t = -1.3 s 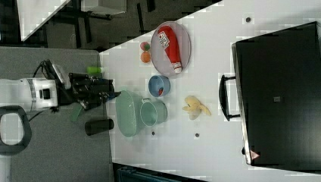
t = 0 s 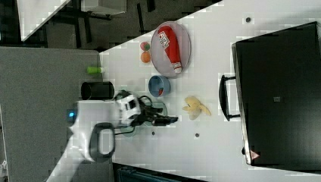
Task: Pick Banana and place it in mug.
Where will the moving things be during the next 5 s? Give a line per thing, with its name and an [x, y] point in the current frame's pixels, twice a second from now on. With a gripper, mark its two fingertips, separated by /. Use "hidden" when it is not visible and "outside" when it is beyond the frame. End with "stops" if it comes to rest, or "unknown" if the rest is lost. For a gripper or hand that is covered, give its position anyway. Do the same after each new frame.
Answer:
yellow peeled plush banana: [196, 107] [196, 107] [196, 107] [190, 108] [170, 110] [149, 111] [135, 112] [132, 114] [128, 115] [137, 113] [153, 116]
black robot gripper: [178, 119]/[163, 110] [194, 116]/[178, 110] [206, 113]/[191, 110] [200, 111]/[189, 110] [178, 113]/[169, 112] [157, 115]/[149, 113] [143, 117]/[136, 115] [138, 119]/[132, 116] [134, 121]/[129, 118] [141, 120]/[133, 115] [143, 121]/[132, 111]

